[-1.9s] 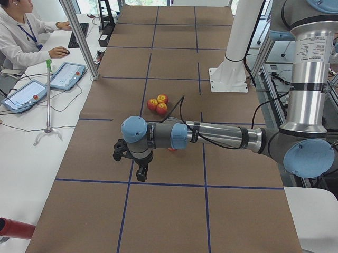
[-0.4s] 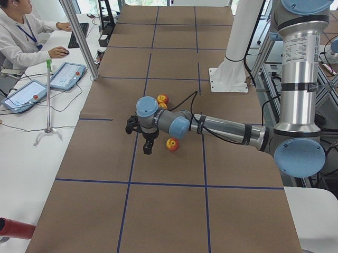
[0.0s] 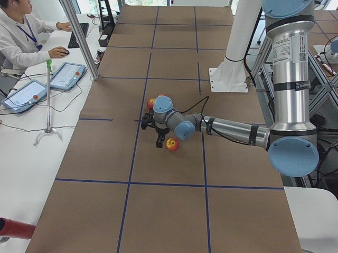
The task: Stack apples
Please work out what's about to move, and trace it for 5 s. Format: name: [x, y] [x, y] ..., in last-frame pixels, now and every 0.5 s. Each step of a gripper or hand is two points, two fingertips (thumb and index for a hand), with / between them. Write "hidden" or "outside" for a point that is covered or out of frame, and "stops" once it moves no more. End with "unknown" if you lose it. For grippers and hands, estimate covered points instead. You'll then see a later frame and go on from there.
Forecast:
red-yellow apple: [172, 144] [172, 144] [172, 144] [172, 144] [172, 144] [167, 122] [163, 103] [162, 97] stops
black robot gripper: [159, 148]/[161, 141] [162, 149]/[163, 142] [165, 151]/[166, 143] [168, 152]/[169, 143] [168, 150]/[169, 142] [165, 127]/[166, 120] [162, 107]/[162, 101] [160, 102]/[161, 95] [158, 102]/[159, 95] stops
hand on the right: [70, 30]/[74, 27] [70, 29]/[74, 26] [70, 28]/[73, 25] [69, 27]/[73, 24] [70, 28]/[73, 25] [69, 27]/[73, 24] [62, 23]/[66, 20] [37, 9]/[35, 5] [51, 16]/[52, 13] [69, 26]/[74, 23] [70, 28]/[74, 26]

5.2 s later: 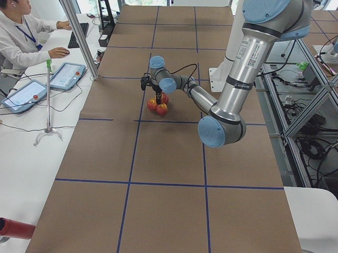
black robot gripper: [158, 104]/[160, 96] [156, 100]/[157, 93] [154, 97]/[155, 90] [151, 98]/[152, 91] [141, 133]/[142, 127] [136, 162]/[137, 155] [139, 179]/[140, 172] [141, 182]/[143, 175] [143, 183]/[144, 176] [141, 183]/[142, 176] [139, 182]/[140, 176]

